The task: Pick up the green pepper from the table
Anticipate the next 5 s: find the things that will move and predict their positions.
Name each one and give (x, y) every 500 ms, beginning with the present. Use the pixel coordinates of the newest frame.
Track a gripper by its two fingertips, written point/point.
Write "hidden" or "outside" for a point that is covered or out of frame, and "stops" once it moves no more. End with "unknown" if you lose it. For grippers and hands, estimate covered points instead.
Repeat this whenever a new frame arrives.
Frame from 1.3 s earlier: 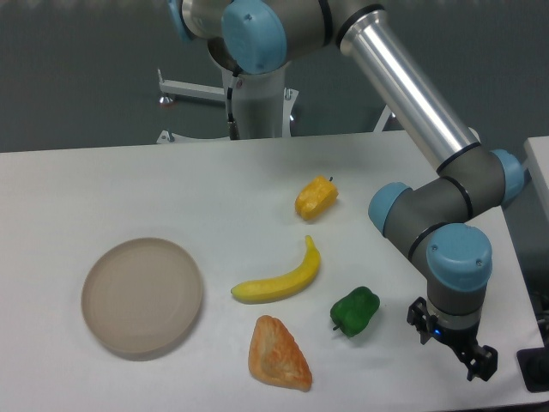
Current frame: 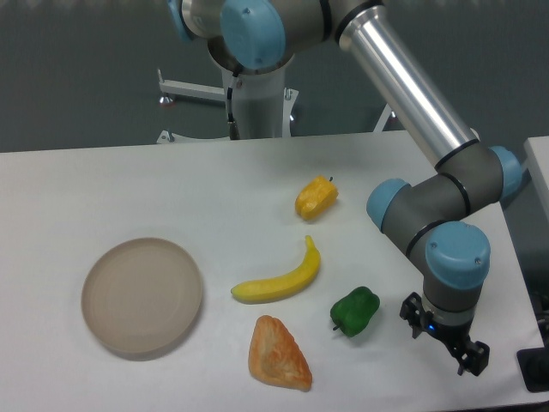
gripper: (463, 369)/(420, 336) (432, 345)/(388, 317) (401, 316)/(357, 291) (383, 322)/(343, 291) (378, 322)/(340, 291) (379, 322)/(341, 291) (380, 318)/(341, 289) (383, 318)/(344, 289) (384, 318)/(345, 290) (383, 322)/(344, 294) (372, 319)/(350, 303)

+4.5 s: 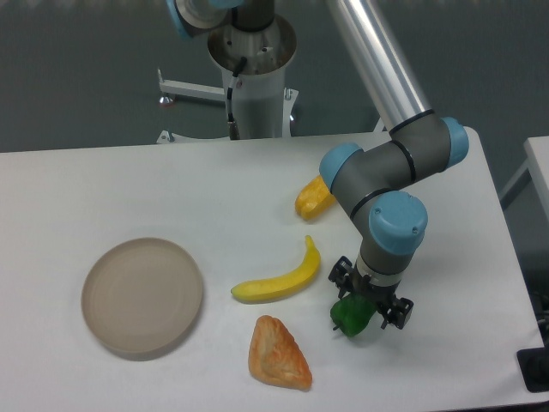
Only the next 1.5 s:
green pepper: (355, 312) (356, 318) (359, 310) (359, 279)
gripper: (383, 322)/(344, 294) (372, 319)/(350, 303) (374, 314)/(357, 302) (374, 277)/(356, 264)

